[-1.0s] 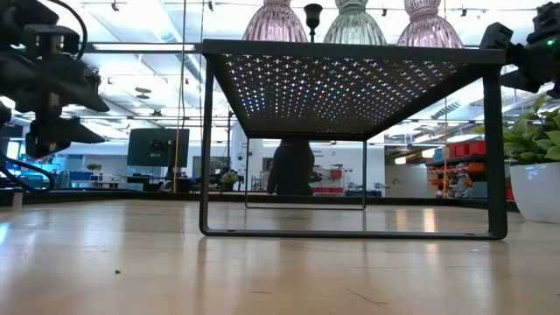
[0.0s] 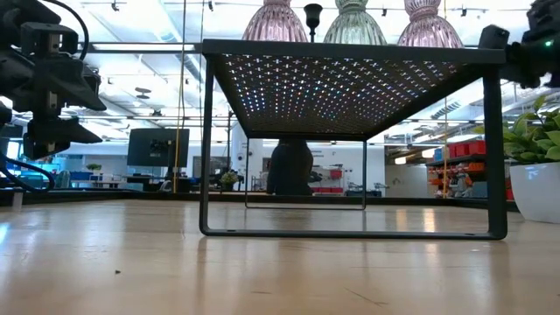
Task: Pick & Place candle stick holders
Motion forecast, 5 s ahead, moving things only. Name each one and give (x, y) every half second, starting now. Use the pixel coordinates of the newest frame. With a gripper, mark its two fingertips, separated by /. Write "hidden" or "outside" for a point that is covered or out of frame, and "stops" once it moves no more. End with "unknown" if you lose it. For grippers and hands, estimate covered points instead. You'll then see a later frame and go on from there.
robot's left gripper: (98, 136)/(102, 107) (97, 136)/(101, 107) (97, 136)/(100, 106) (97, 136)/(100, 106) (97, 136)/(100, 106) (99, 132)/(104, 101) outside (131, 48)/(102, 33) stops
robot's right gripper: (469, 66)/(487, 72) (450, 38)/(438, 60) (483, 53)/(453, 71) (465, 59)/(442, 73) (459, 65)/(439, 80) stops

